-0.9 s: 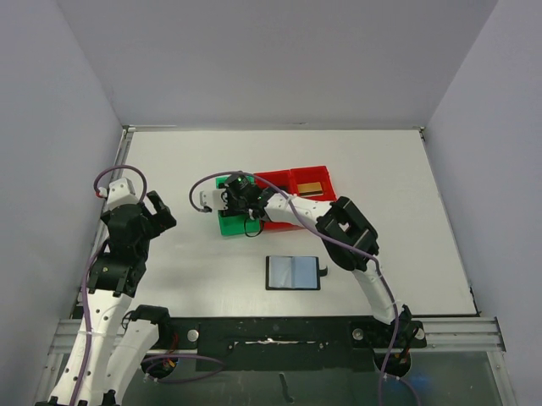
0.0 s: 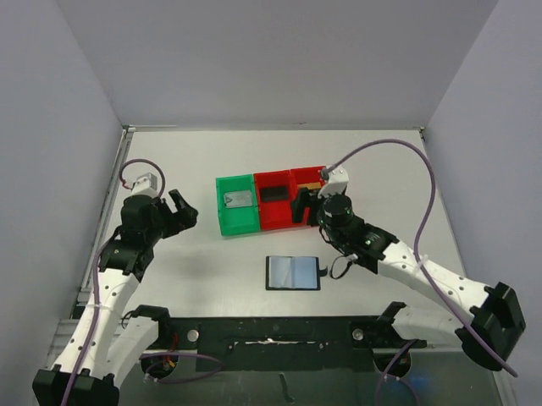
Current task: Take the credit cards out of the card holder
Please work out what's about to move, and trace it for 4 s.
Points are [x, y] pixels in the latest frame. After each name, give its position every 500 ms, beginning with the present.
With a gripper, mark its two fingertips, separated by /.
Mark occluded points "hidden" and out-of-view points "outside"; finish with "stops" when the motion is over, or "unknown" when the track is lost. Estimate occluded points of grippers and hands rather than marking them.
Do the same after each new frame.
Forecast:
black card holder with clear sleeves: [293, 272] [293, 272] [293, 272] [291, 272] [288, 272] [282, 271] stops
robot's left gripper: [174, 219]/[196, 211] [257, 257]/[274, 257] [268, 267]/[280, 266] [276, 273]/[279, 273] [276, 274]/[276, 274] [274, 276]/[274, 276] [274, 277]/[274, 277] [271, 274]/[271, 274] [238, 258]/[257, 257]
robot's right gripper: [291, 202]/[312, 200] [301, 258]/[312, 262] [305, 272]/[317, 277] [304, 274]/[314, 278] [299, 265]/[311, 268] [293, 270]/[304, 274] [280, 270]/[289, 273] [286, 264]/[298, 269] [312, 227]/[338, 234]

